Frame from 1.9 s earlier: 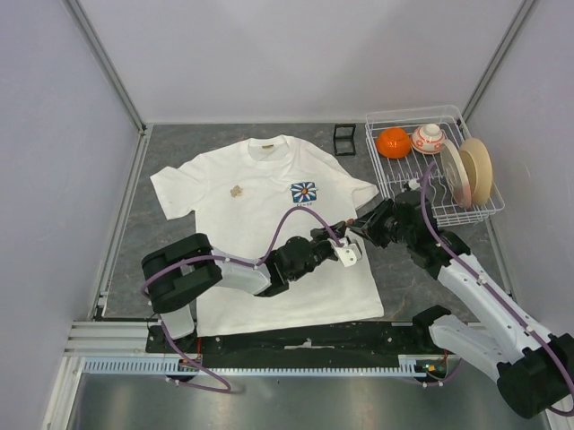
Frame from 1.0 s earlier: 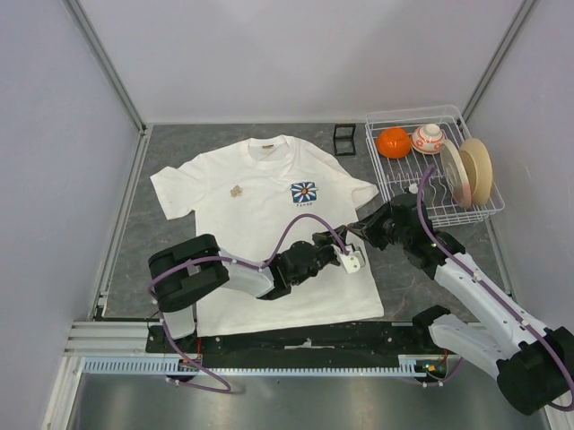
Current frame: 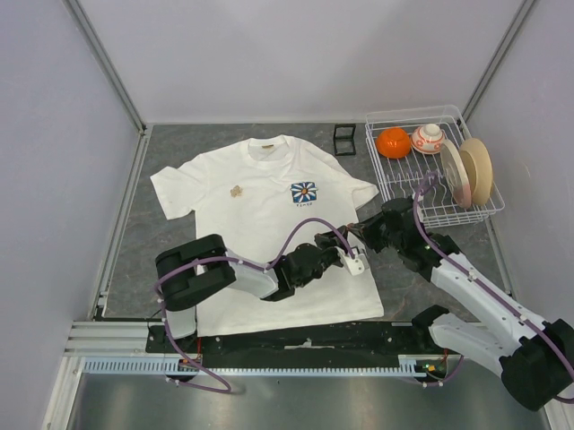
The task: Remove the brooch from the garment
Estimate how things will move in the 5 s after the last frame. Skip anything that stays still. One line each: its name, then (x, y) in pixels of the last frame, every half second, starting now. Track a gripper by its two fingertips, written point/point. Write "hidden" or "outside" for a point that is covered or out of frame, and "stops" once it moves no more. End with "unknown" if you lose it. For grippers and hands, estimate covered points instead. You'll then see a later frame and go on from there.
orange-red brooch: (351, 227) (353, 221) (375, 225) (412, 239) (433, 245) (435, 248) (437, 250) (436, 251) (436, 253) (435, 256) (432, 261)
robot's left gripper: (348, 228)/(348, 228) (346, 222)/(352, 235) (312, 188)/(326, 205) (331, 225)/(335, 229) (344, 250)/(345, 258) (346, 255)/(347, 265) stops
robot's right gripper: (352, 227)/(352, 229) (356, 223)/(356, 223) (378, 226)/(378, 226) (420, 238)/(420, 238) (431, 246)/(431, 246) (437, 249)/(437, 249) (436, 250)/(436, 250) (434, 251)/(434, 251) (435, 251)/(435, 252) (436, 251)/(437, 253) (442, 250)/(451, 268)

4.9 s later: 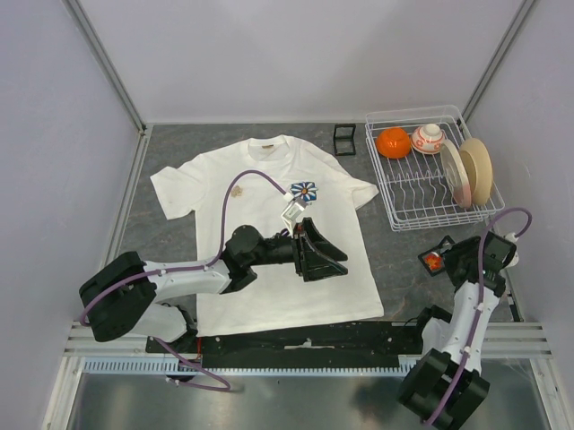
robot's left gripper: (348, 256)/(347, 269) (332, 231)/(338, 239) (251, 185)/(262, 176) (218, 185)/(226, 175) (224, 186)/(228, 180) (227, 182)/(235, 176) (231, 178)/(237, 174) (233, 182)/(244, 177) (231, 188)/(246, 184) (233, 189)/(246, 186) (237, 188)/(242, 187)
robot's right gripper: (440, 251)/(447, 267) (416, 227)/(433, 240) (298, 183)/(315, 185) (251, 173)/(257, 174) (236, 188)/(241, 188) (239, 189)/(248, 188) (242, 185)/(245, 186) (248, 183)/(254, 184) (264, 174)/(269, 176) (261, 175)/(266, 177) (259, 177)/(263, 179)

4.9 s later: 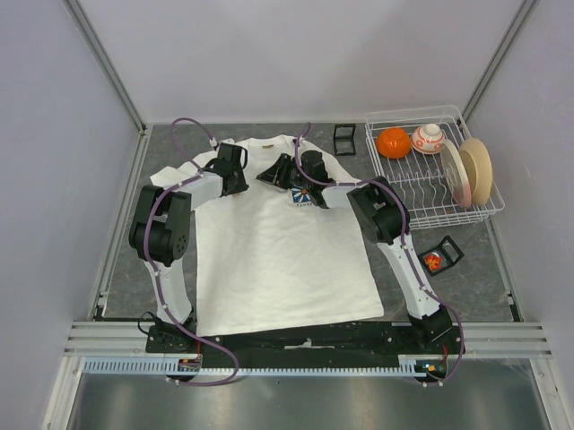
robot's right gripper: (259, 177)/(263, 179) (257, 178)/(262, 180) (257, 177)/(262, 179) (257, 177)/(262, 179) (256, 178)/(261, 179) (250, 179)/(254, 180) (248, 186)/(250, 187) (243, 181)/(245, 181) (243, 186)/(243, 186) stops

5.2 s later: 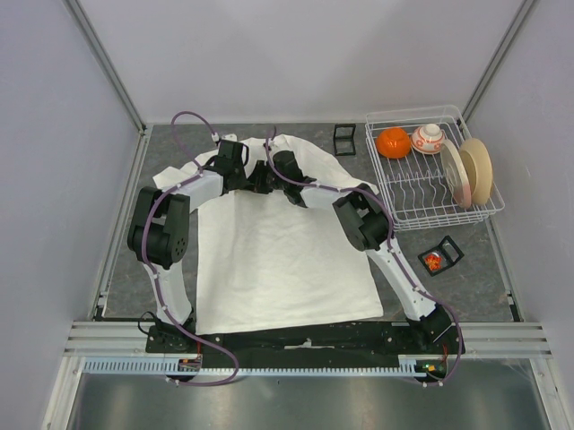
robot's left gripper: (240, 183)/(240, 183) (240, 183)/(240, 183) (239, 183)/(239, 183) (240, 181)/(240, 181) (241, 182)/(241, 182) (242, 182)/(242, 182) (240, 181)/(240, 181) (240, 181)/(240, 181) (240, 179)/(240, 179) (236, 171)/(236, 171) (240, 155)/(240, 155)
robot's right gripper: (241, 187)/(241, 187) (240, 187)/(240, 187) (238, 187)/(238, 187) (240, 186)/(240, 186) (243, 187)/(244, 187) (241, 187)/(242, 187) (241, 186)/(241, 186) (242, 186)/(243, 186) (245, 183)/(251, 185) (252, 180)/(258, 184) (255, 180)/(261, 183)

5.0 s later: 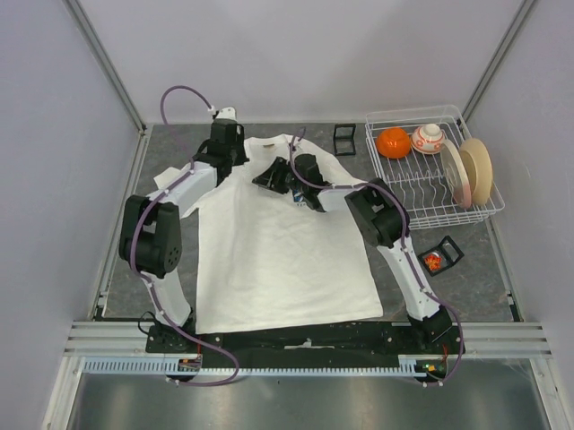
gold brooch: hidden (271, 165) (280, 167) stops
robot's left gripper: (240, 154)/(240, 154) (265, 160)/(265, 160) (275, 162)/(275, 162) (277, 166)/(277, 166) (277, 165)/(277, 165) (276, 165)/(276, 165) (270, 165)/(270, 165) (270, 165)/(270, 165) (272, 164)/(272, 164) stops
robot's right gripper: (255, 180)/(262, 183) (289, 161)/(297, 163) (291, 144)/(302, 145) (285, 152)/(292, 153) (281, 153)/(286, 153) (277, 155)/(281, 155) (275, 159)/(278, 158) (272, 162)/(274, 161) (285, 164)/(290, 163) (285, 165)/(287, 164) (280, 173)/(282, 172)

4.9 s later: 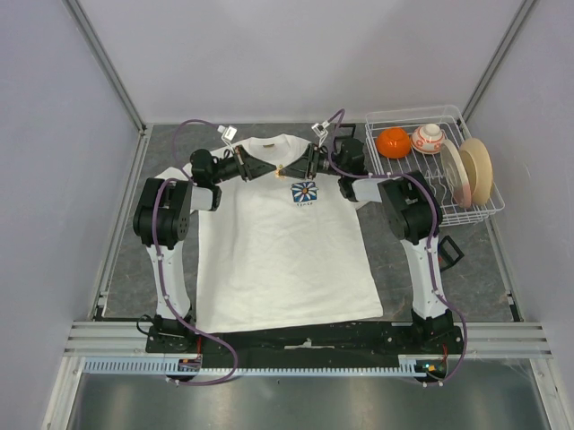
gold brooch: (279, 171) (278, 170) (278, 170) (277, 170) (275, 170) (274, 170) (276, 168) (283, 174) (277, 173) (266, 169) (259, 178)
robot's left gripper: (275, 167)/(275, 167) (274, 166)/(274, 166) (274, 166)/(274, 166) (275, 167)/(275, 167) (272, 168)/(272, 168) (273, 169)/(273, 169) (273, 163)/(273, 163) (279, 171)/(279, 171) (272, 171)/(272, 171) (257, 163)/(257, 163) (257, 186)/(257, 186)
robot's right gripper: (280, 173)/(283, 171) (279, 172)/(281, 171) (280, 171)/(280, 170) (278, 171)/(279, 171) (275, 171)/(275, 171) (274, 171)/(275, 170) (270, 165)/(274, 164) (282, 165)/(288, 165) (287, 168)/(294, 165) (281, 197)/(292, 181) (271, 215)/(277, 202)

